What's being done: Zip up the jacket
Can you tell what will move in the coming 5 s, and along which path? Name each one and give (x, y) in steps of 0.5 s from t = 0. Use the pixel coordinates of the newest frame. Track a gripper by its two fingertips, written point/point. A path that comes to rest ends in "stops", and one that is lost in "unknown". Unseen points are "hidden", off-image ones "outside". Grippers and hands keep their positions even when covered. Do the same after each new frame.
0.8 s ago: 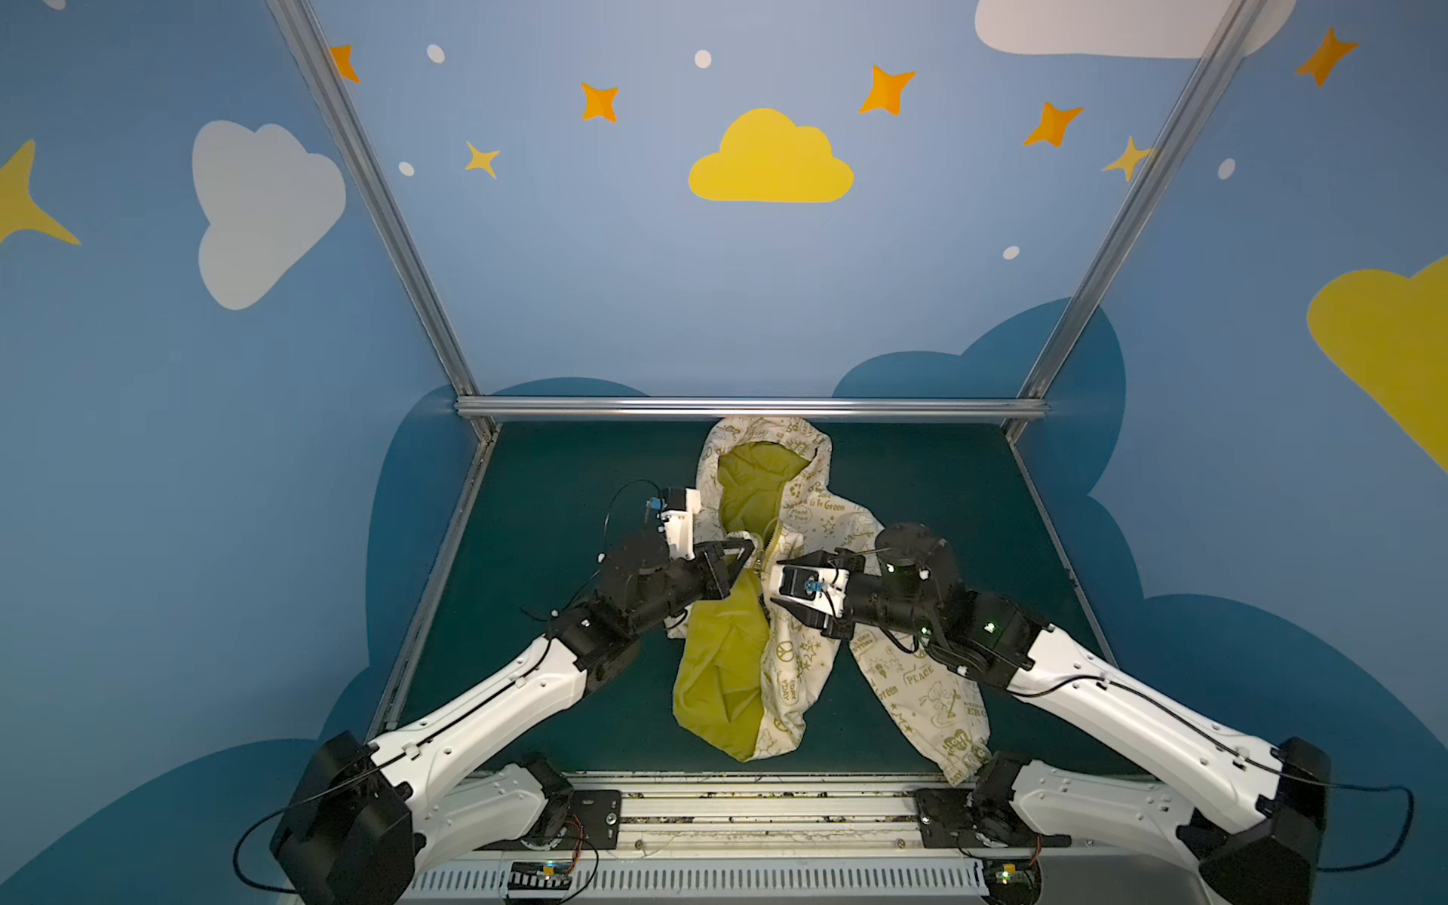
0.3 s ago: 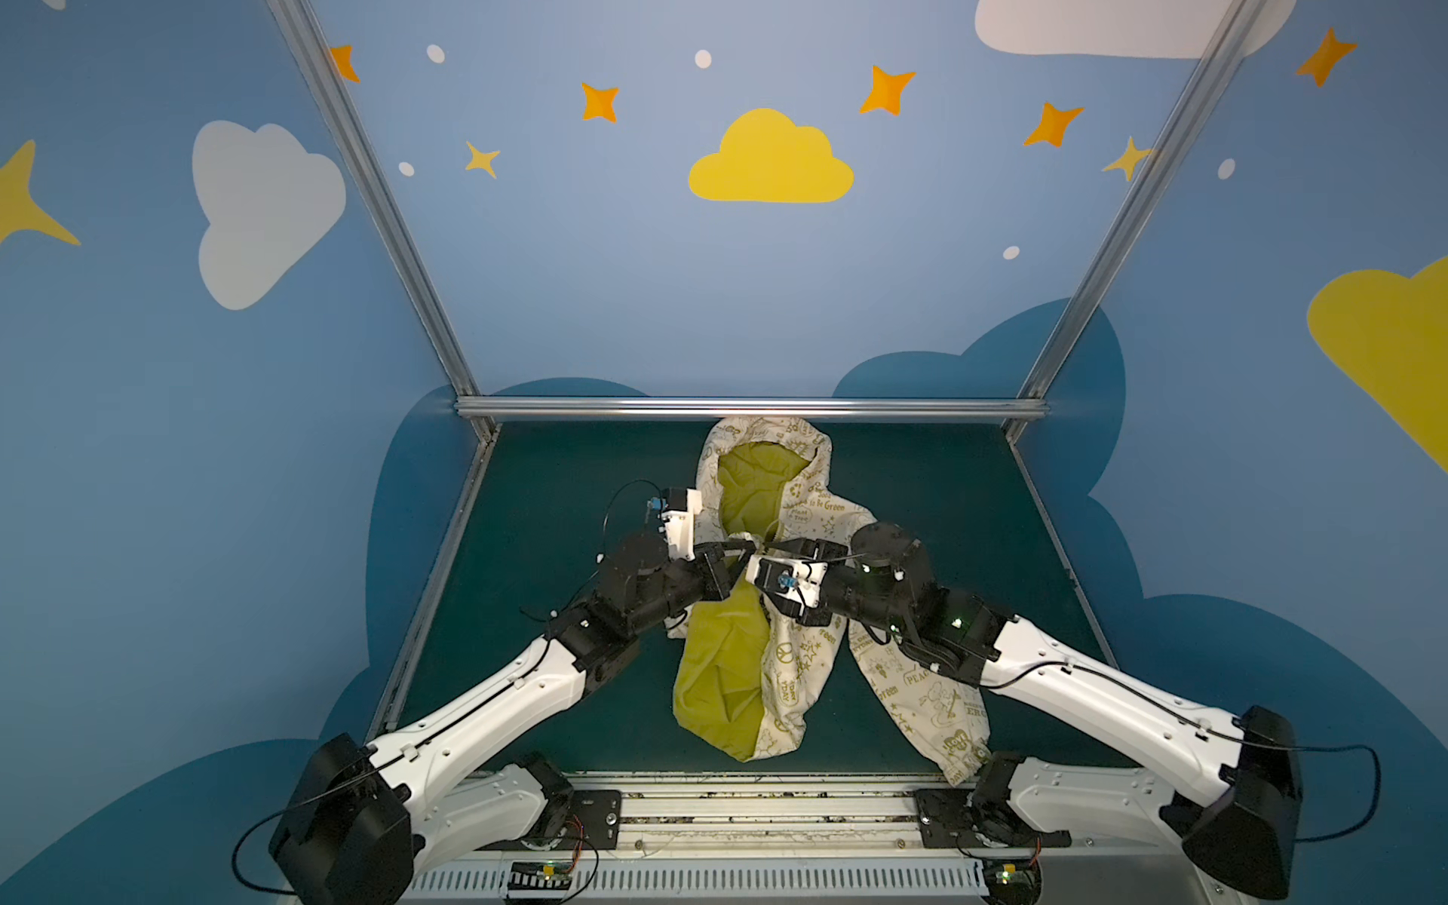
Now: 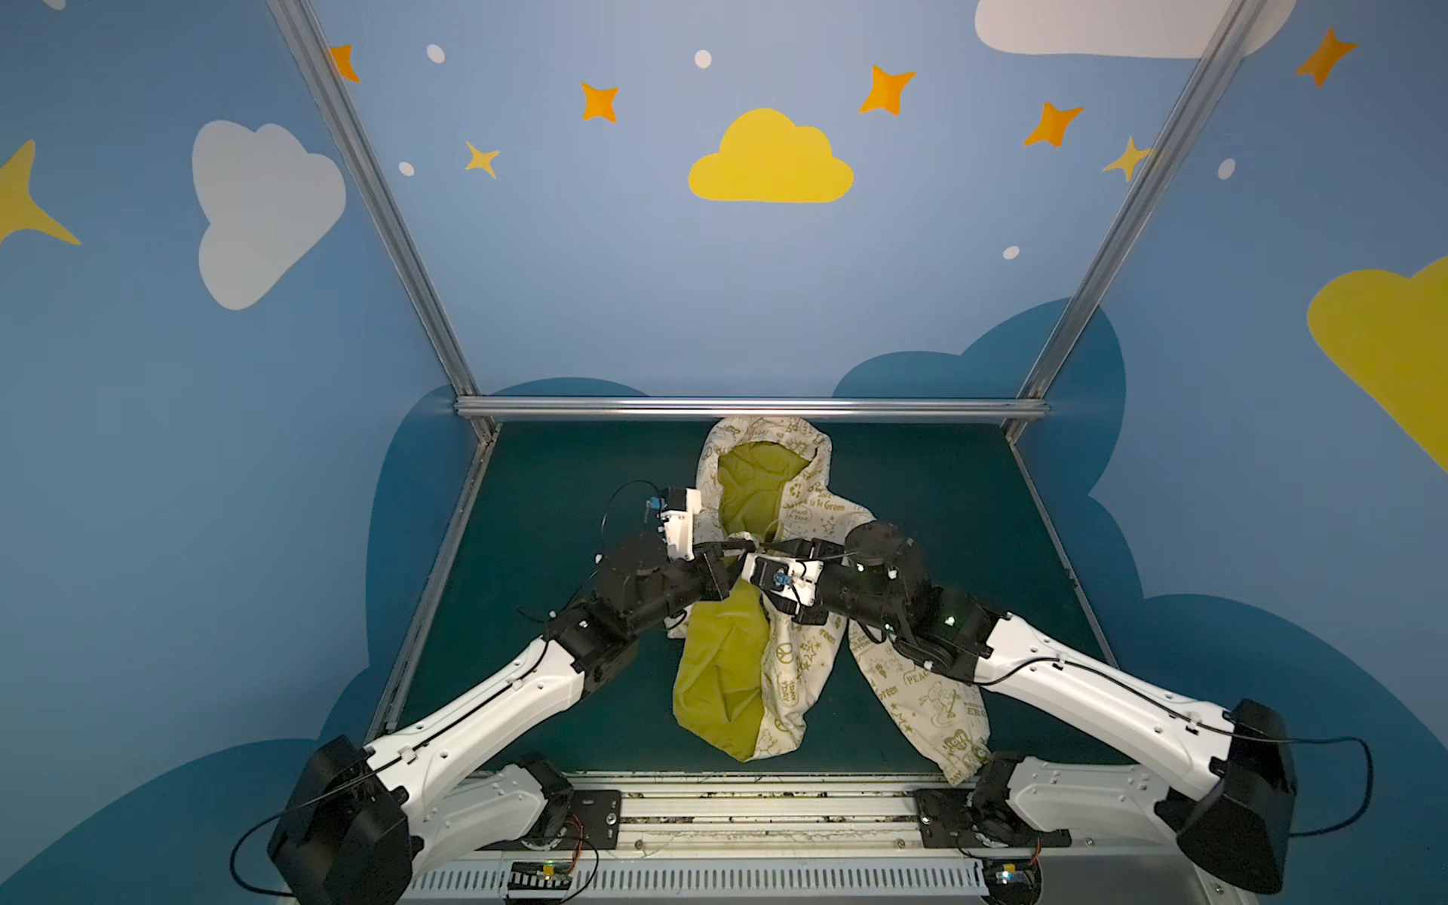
cream patterned jacket with green lining: (803, 606) (803, 606) (803, 606) (803, 606) (803, 606) (806, 606) (809, 605) (811, 542) (796, 530) (793, 563) (803, 583)
left gripper: (753, 543)/(751, 550) (751, 543)/(749, 550) (751, 541)/(749, 548) (751, 541)/(749, 548) (747, 539)/(745, 546) (742, 538)/(740, 545) (740, 545)/(738, 552) (710, 473)/(706, 481) (674, 521)/(669, 533) (639, 579)/(634, 592) (618, 567)/(615, 581)
right gripper: (765, 548)/(758, 577) (760, 554)/(758, 568) (760, 556)/(758, 566) (760, 557)/(758, 566) (759, 553)/(757, 562) (756, 541)/(753, 550) (777, 500)/(774, 509) (818, 397)/(815, 406) (861, 467)/(860, 476) (895, 538)/(895, 547) (926, 518)/(926, 529)

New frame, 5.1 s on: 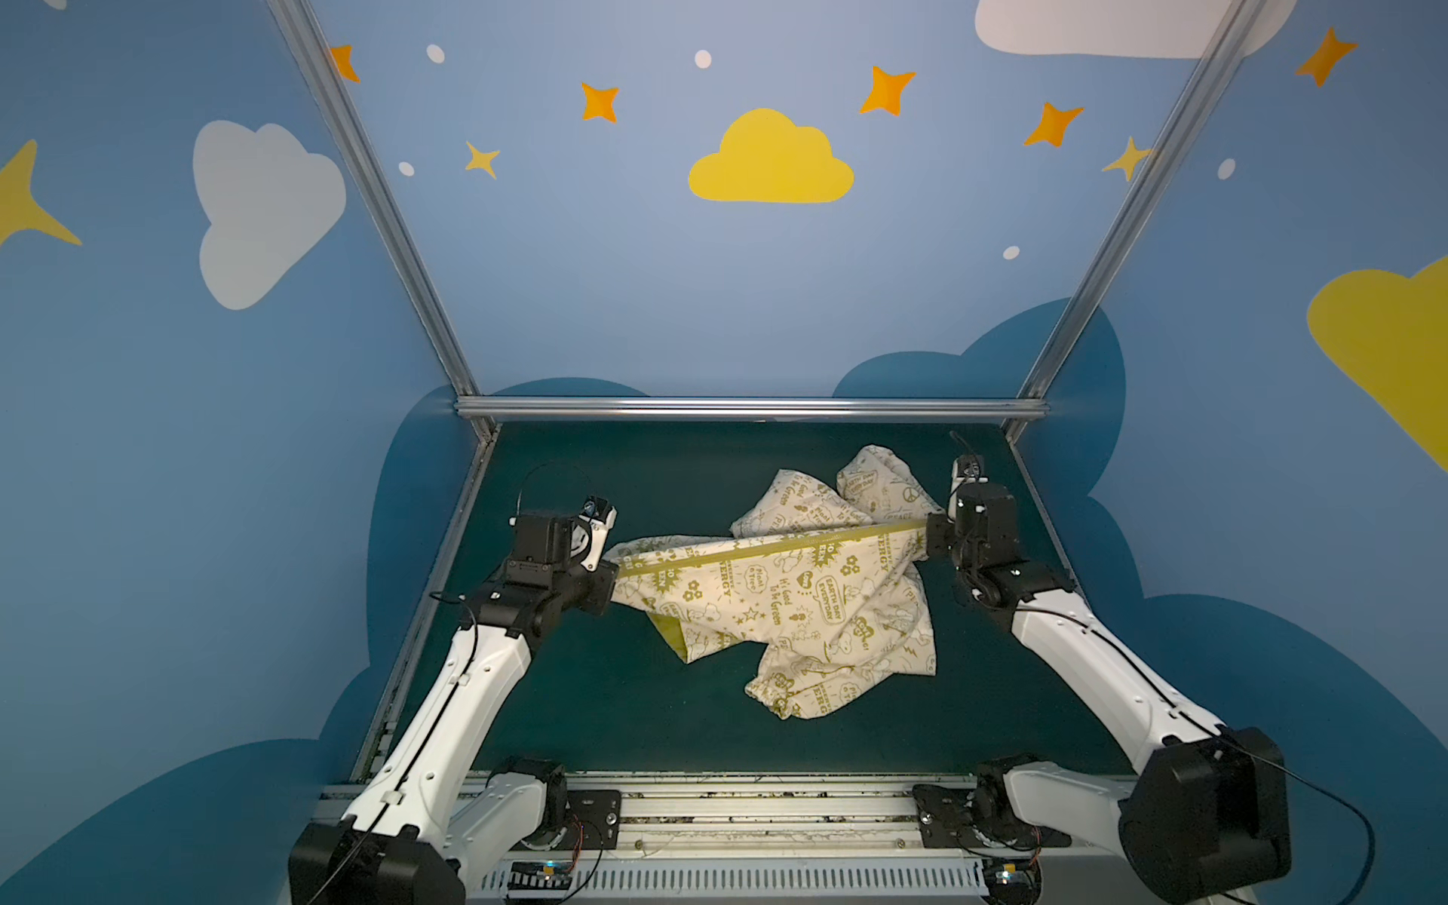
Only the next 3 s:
left gripper: (618, 566)/(615, 579) (631, 581)/(627, 597) (628, 567)/(621, 597) (623, 576)/(620, 611) (620, 582)/(618, 614) (616, 573)/(618, 605) (618, 556)/(620, 585)
right gripper: (930, 516)/(930, 527) (946, 557)/(944, 568) (958, 539)/(952, 568) (949, 549)/(941, 582) (931, 561)/(922, 593) (928, 548)/(919, 580) (928, 548)/(919, 579)

